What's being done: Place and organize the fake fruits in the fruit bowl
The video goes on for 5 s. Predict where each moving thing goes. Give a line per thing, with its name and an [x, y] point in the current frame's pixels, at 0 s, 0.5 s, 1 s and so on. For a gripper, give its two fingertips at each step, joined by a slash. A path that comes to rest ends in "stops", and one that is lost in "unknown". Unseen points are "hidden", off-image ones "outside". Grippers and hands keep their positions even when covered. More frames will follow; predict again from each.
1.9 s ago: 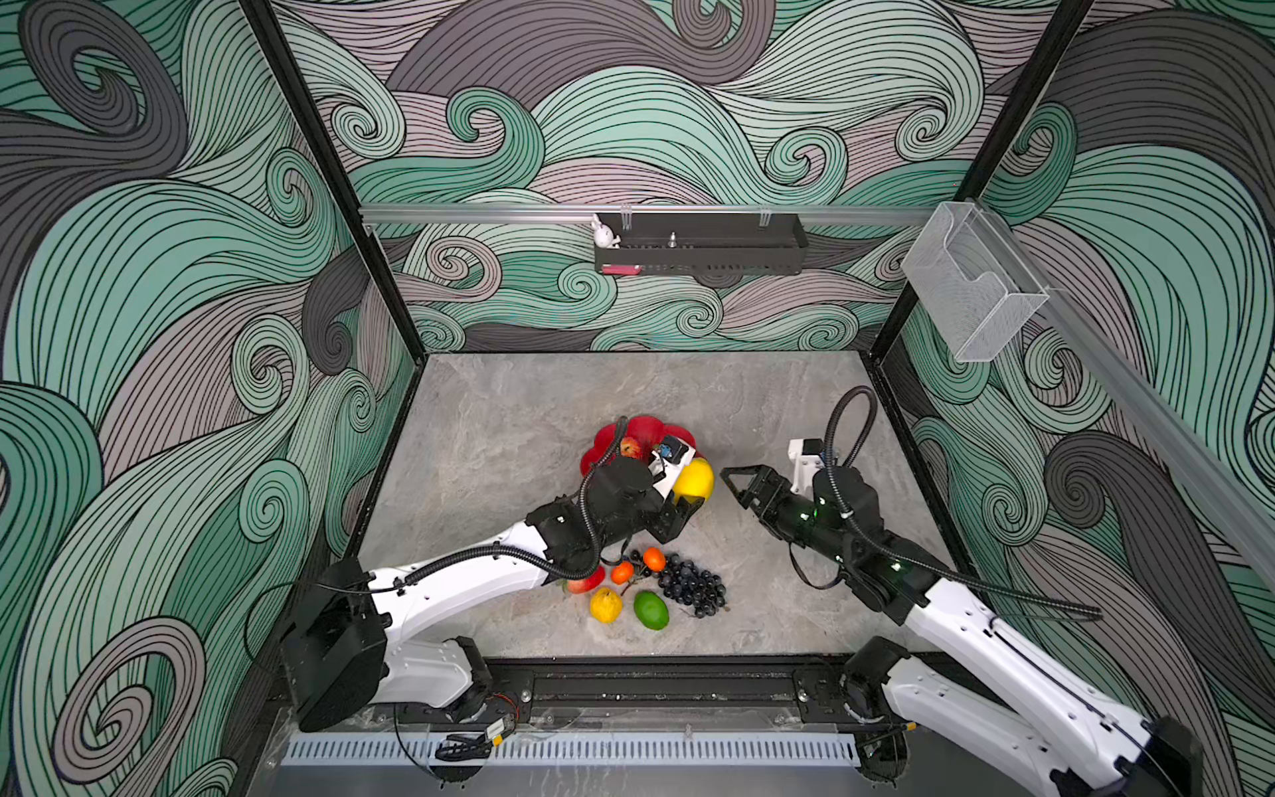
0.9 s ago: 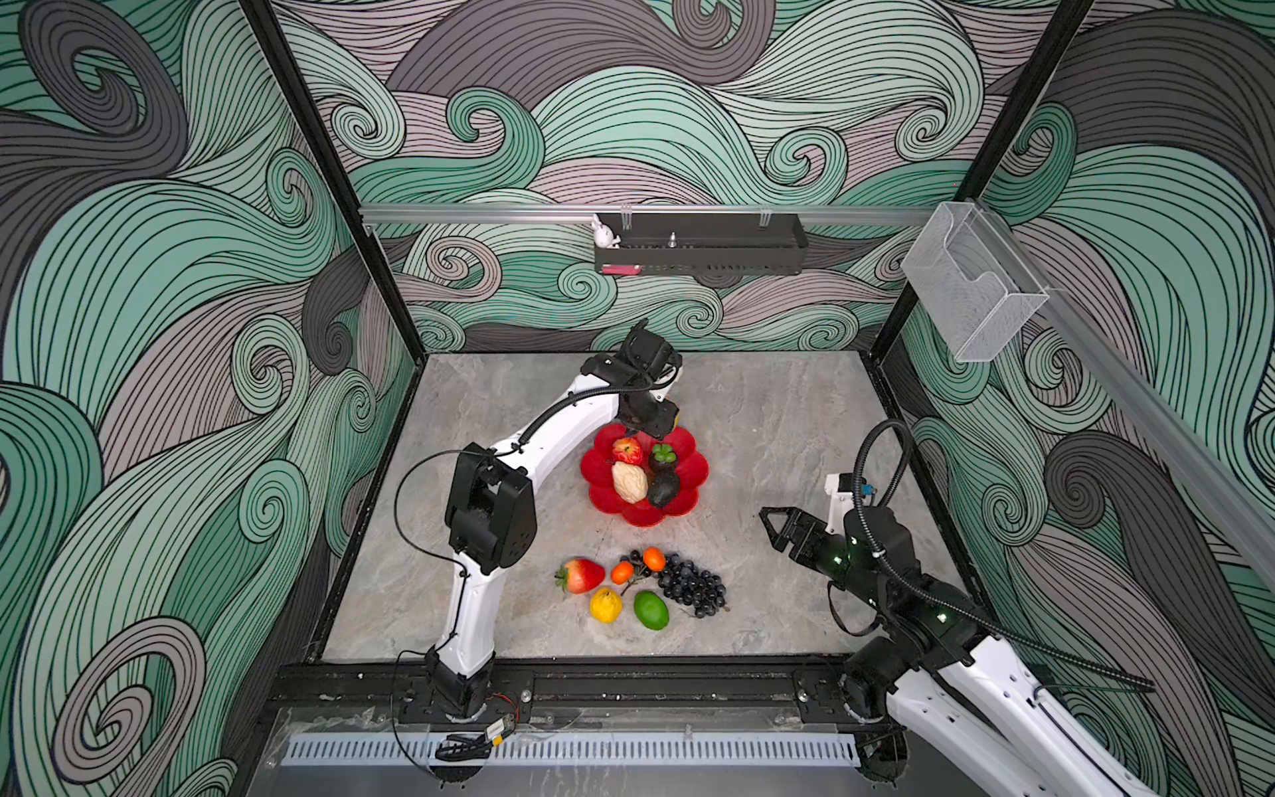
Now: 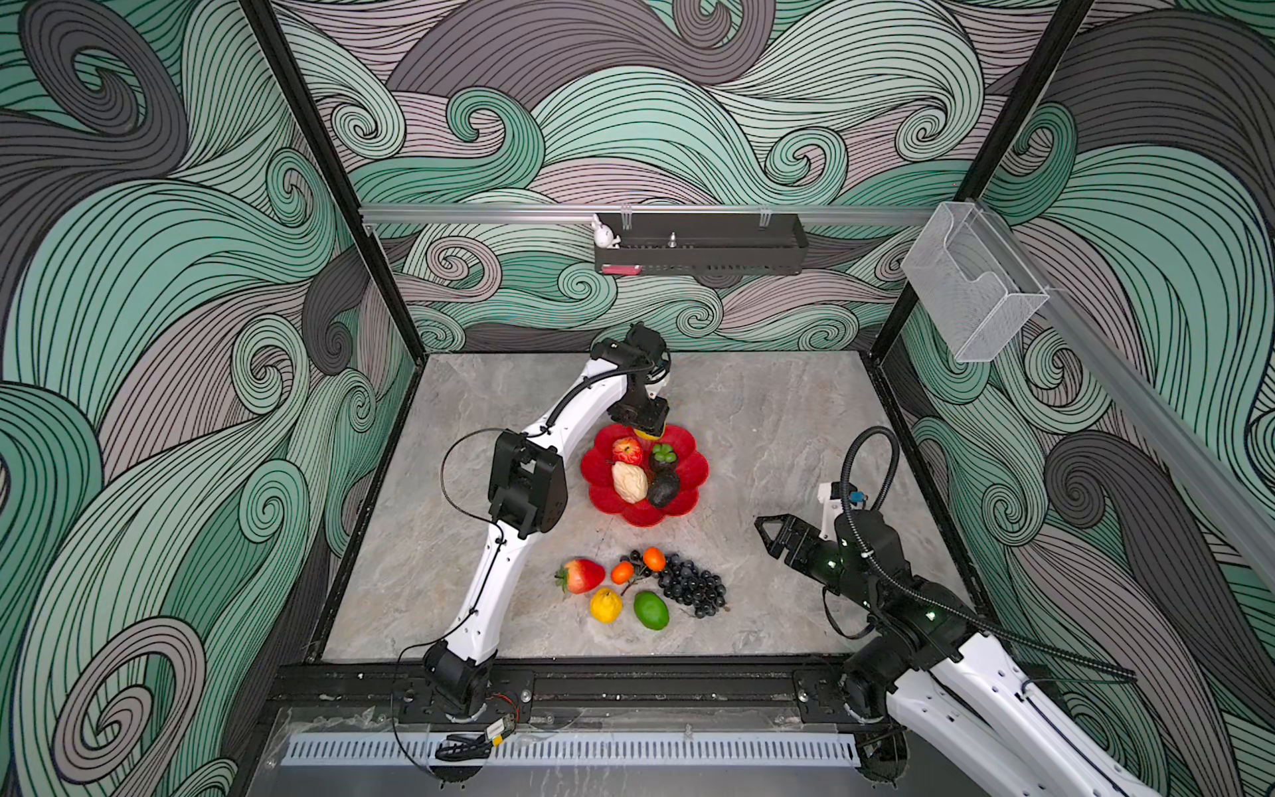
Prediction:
robot's left gripper: [636, 424]/[659, 432] [637, 428]/[659, 436] [637, 434]/[659, 442] [635, 434]/[661, 443] [633, 432]/[663, 443] [627, 417]/[662, 428] [573, 451]/[614, 457] [484, 474]/[534, 473] [451, 495]/[505, 495] stops
robot's right gripper: [757, 521]/[787, 539] [757, 523]/[787, 541] [756, 523]/[786, 541] [755, 523]/[785, 541] [755, 523]/[784, 541] [752, 525]/[783, 542] [719, 539]/[753, 544] [676, 588]/[709, 573] [645, 620]/[676, 596] [639, 621]/[668, 599] [639, 622]/[663, 602]

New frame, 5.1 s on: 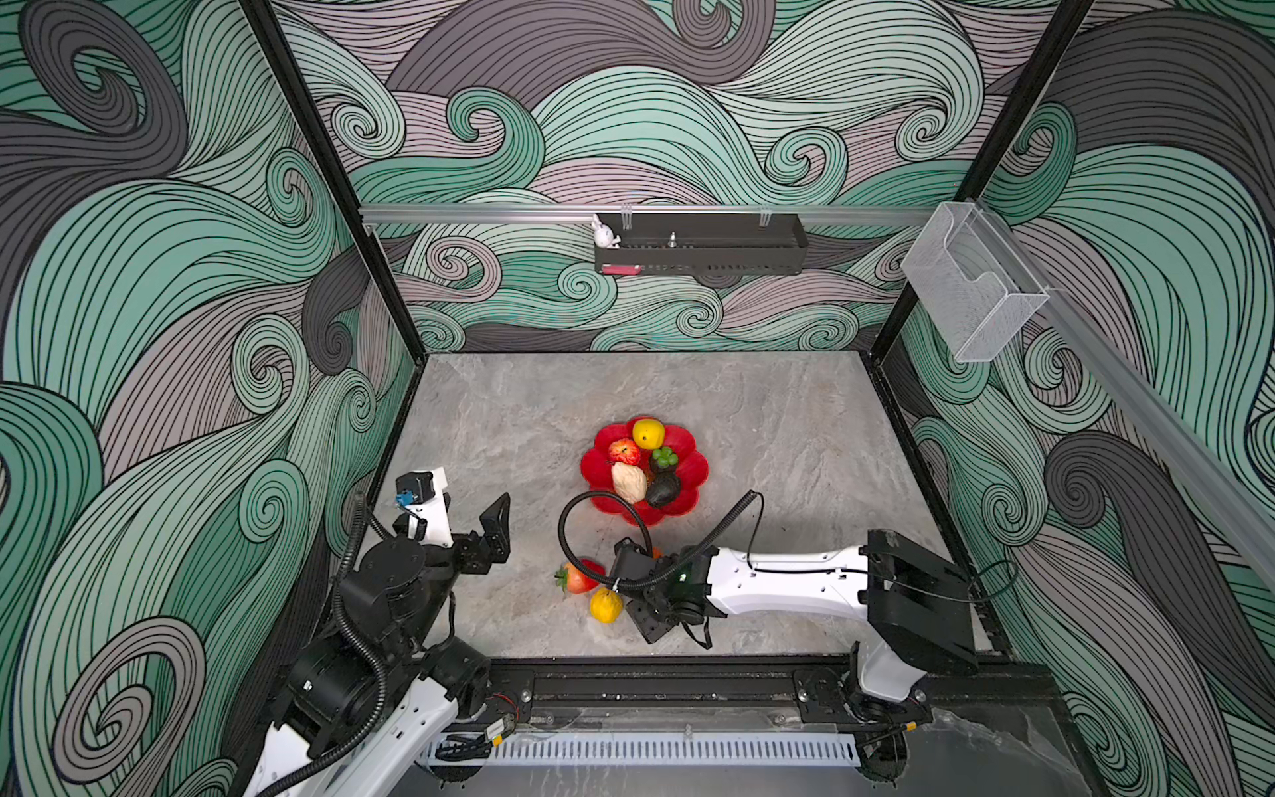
green lime: hidden hidden [659, 520] [665, 462] hidden hidden hidden hidden hidden hidden [604, 472]
robot's left gripper: [452, 495]/[508, 495] [451, 495]/[508, 495] [451, 495]/[508, 495] [451, 495]/[508, 495] [451, 495]/[508, 495] [451, 495]/[508, 495] [451, 495]/[508, 495] [452, 495]/[509, 495] [453, 495]/[511, 495] [482, 494]/[534, 496] [544, 534]/[583, 538]
robot's right gripper: [640, 621]/[663, 603] [640, 612]/[661, 597] [649, 525]/[671, 515] [646, 468]/[666, 458] [596, 470]/[615, 459] [578, 474]/[596, 462] [582, 474]/[599, 460] [585, 474]/[607, 455] [582, 476]/[606, 456] [621, 481]/[652, 461] [704, 528]/[742, 513]

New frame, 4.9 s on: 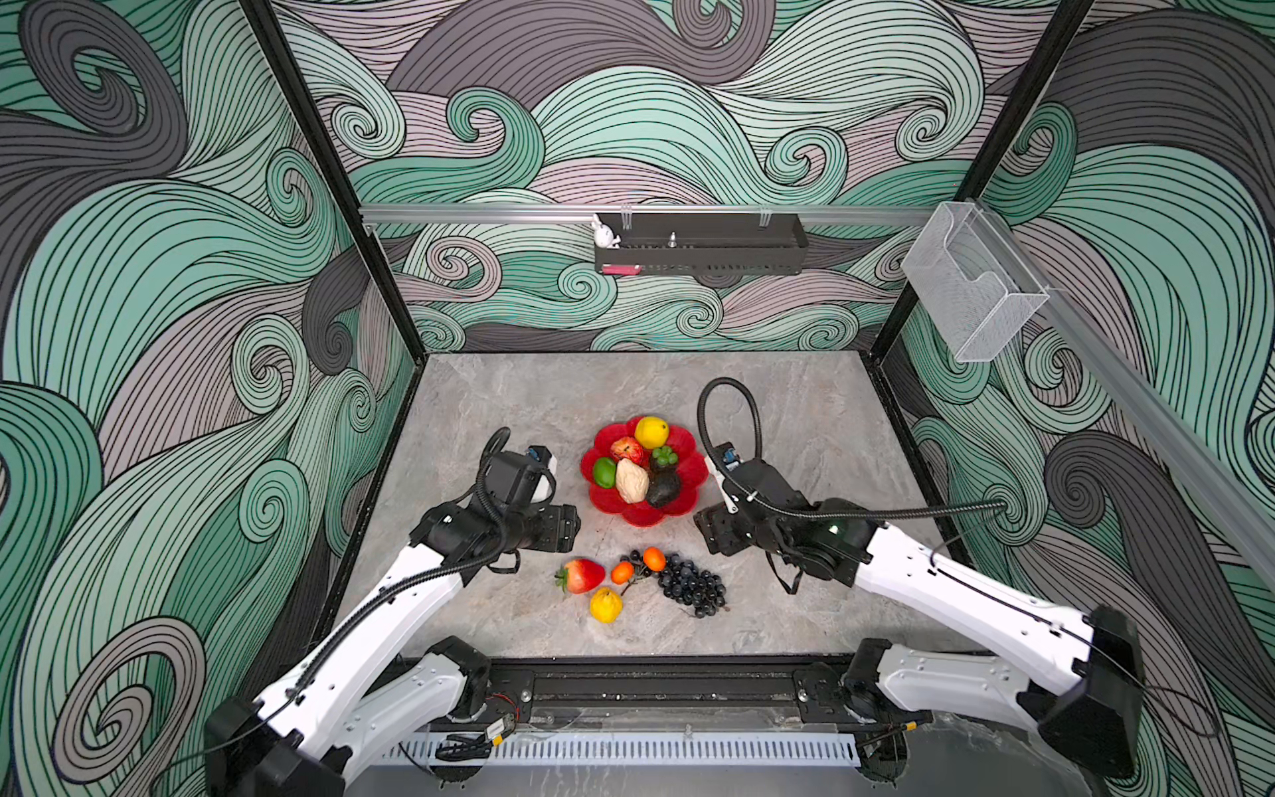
red strawberry: [580, 576] [580, 576] [580, 576] [580, 576] [583, 559] [596, 529] [624, 528] [648, 546] stops
robot's left gripper: [538, 521]/[578, 525] [546, 569]/[591, 570] [549, 576]/[594, 565] [561, 582]/[594, 573] [564, 576]/[590, 571] [581, 508]/[605, 519] [610, 518]/[624, 544] [638, 532]/[647, 561] [650, 536]/[657, 566] [650, 534]/[658, 572] [647, 526]/[660, 575]
robot's right gripper: [695, 520]/[732, 504] [716, 550]/[753, 542] [714, 549]/[750, 541] [713, 549]/[750, 542] [713, 549]/[750, 543] [686, 554]/[716, 528] [662, 570]/[679, 533] [652, 584]/[661, 553] [649, 582]/[653, 561] [650, 579]/[652, 567] [648, 571]/[651, 560]

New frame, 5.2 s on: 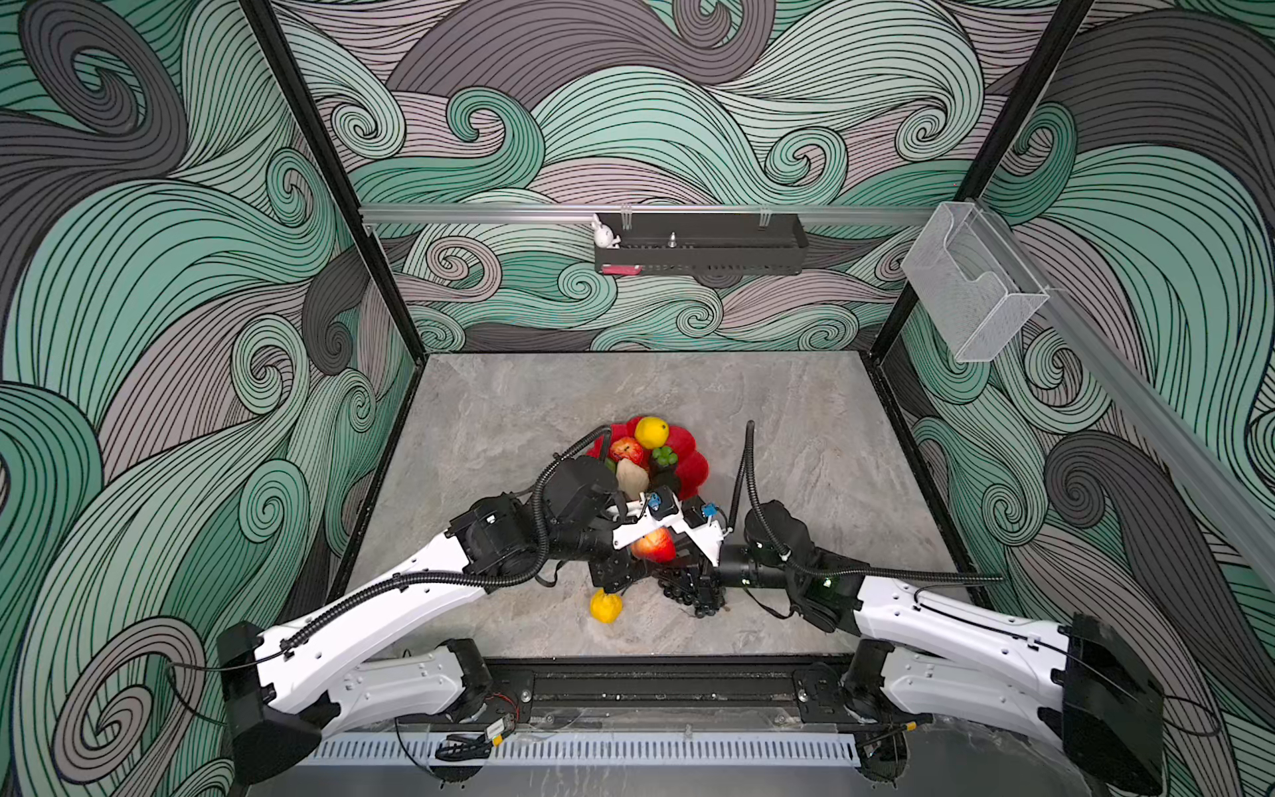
robot's left gripper: [646, 523]/[659, 570] [644, 523]/[658, 564] [651, 537]/[660, 565] [657, 546]/[664, 576] [649, 533]/[663, 583] [652, 528]/[659, 544] [654, 532]/[660, 544] [655, 541]/[657, 544] [653, 531]/[654, 533] [642, 455]/[643, 456] [679, 423]/[680, 424]
robot's right gripper: [649, 571]/[652, 560] [651, 570]/[654, 561] [649, 578]/[655, 557] [650, 580]/[655, 560] [652, 574]/[658, 554] [655, 578]/[661, 557] [653, 580]/[660, 558] [654, 580]/[660, 557] [656, 576]/[669, 543] [707, 539]/[748, 511] [736, 541]/[779, 521]

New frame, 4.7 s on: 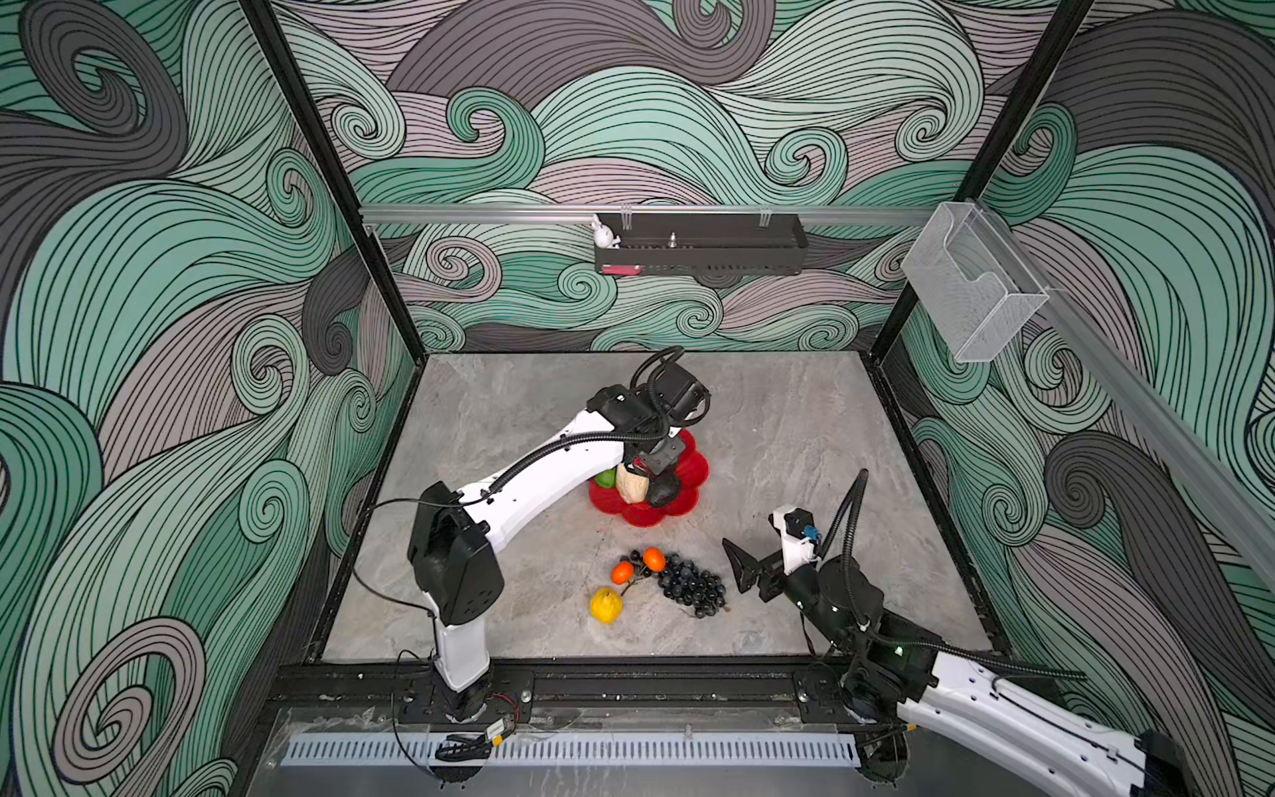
robot's left gripper: [652, 440]/[653, 441] [690, 417]/[691, 418] [684, 428]/[685, 429] [617, 472]/[618, 473] [594, 481]/[596, 481] [597, 484]/[599, 484] [592, 484]/[603, 486] [582, 481]/[606, 483] [580, 490]/[603, 492] [488, 469]/[525, 471] [459, 491]/[505, 497]
robot's right gripper: [724, 541]/[767, 519] [736, 541]/[779, 523] [734, 542]/[778, 524] [733, 541]/[777, 524] [733, 542]/[777, 524] [733, 542]/[776, 524] [733, 542]/[776, 524] [729, 547]/[772, 530] [719, 547]/[755, 529] [653, 597]/[683, 561] [601, 624]/[630, 581]

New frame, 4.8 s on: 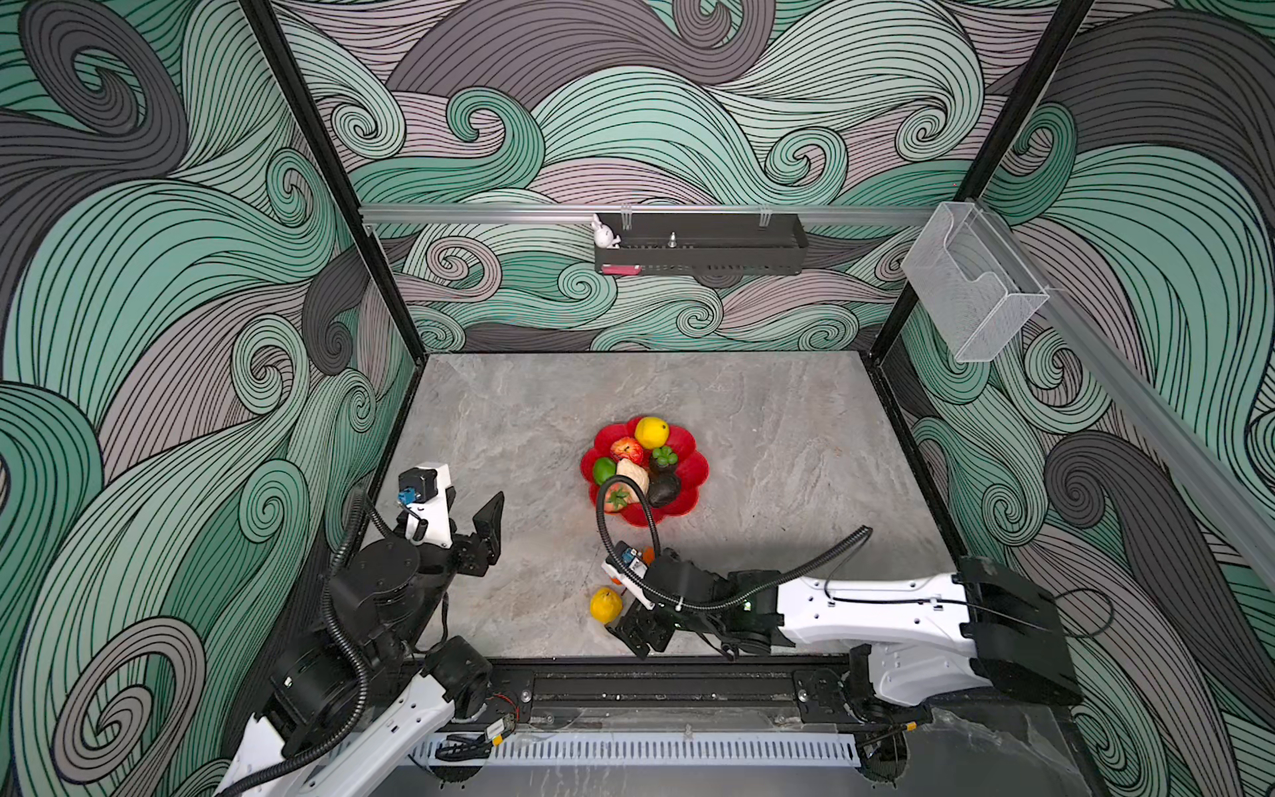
small yellow pear: [606, 604] [606, 604] [605, 603] [603, 594] [630, 534] [675, 446] hidden hidden hidden hidden [679, 438]
robot's left gripper: [458, 489]/[504, 493] [459, 492]/[506, 497] [456, 493]/[504, 499] [455, 493]/[504, 499] [455, 493]/[504, 499] [454, 492]/[506, 499] [460, 491]/[514, 499] [460, 491]/[514, 500] [460, 491]/[514, 499] [530, 498]/[573, 514] [570, 538]/[605, 547]
robot's right gripper: [608, 626]/[637, 582] [595, 623]/[626, 584] [593, 616]/[616, 590] [592, 614]/[609, 595] [599, 540]/[616, 522] [684, 439]/[704, 432] [678, 437]/[696, 431] [673, 440]/[692, 434] [670, 442]/[697, 433] [697, 442]/[729, 436] [689, 533]/[716, 525]

